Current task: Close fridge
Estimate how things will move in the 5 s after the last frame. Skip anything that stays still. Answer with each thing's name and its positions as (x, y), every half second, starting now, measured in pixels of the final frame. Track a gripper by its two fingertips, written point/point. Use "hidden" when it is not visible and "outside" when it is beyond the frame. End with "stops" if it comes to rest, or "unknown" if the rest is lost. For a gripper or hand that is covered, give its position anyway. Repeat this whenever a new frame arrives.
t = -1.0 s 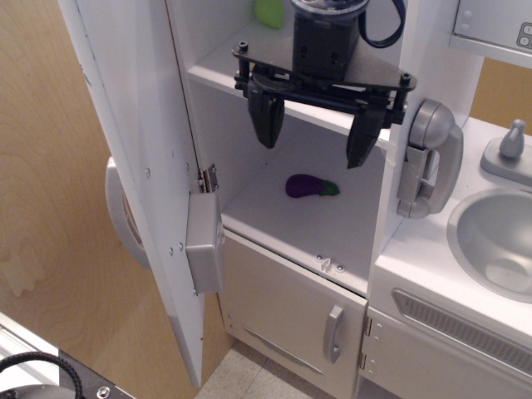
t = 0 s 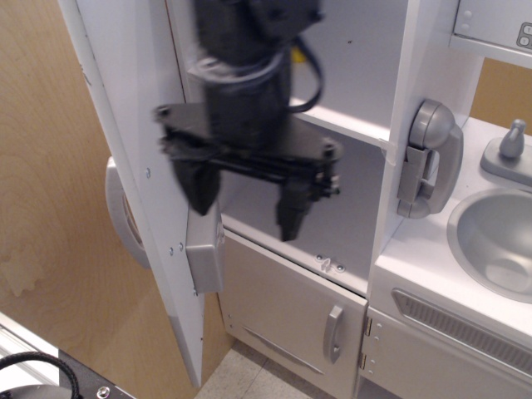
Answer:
white fridge door with ice dispenser: (150, 156) (150, 156) (150, 156) (151, 156) (170, 158) (218, 154) (255, 147) (270, 142) (279, 138) (285, 135) (288, 133)
black robot gripper: (202, 214)/(287, 240) (115, 226)/(193, 255) (35, 210)/(94, 242) (31, 171)/(81, 198) (68, 142)/(101, 175) (147, 119)/(198, 141) (209, 106)/(273, 120) (256, 113)/(325, 125) (277, 109)/(346, 116) (288, 99)/(357, 102) (295, 91)/(364, 91)

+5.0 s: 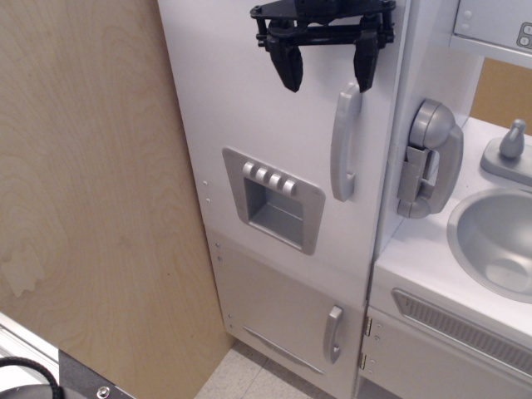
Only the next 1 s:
black robot gripper: (295, 91)/(364, 91) (276, 107)/(345, 112) (242, 135)/(312, 147)

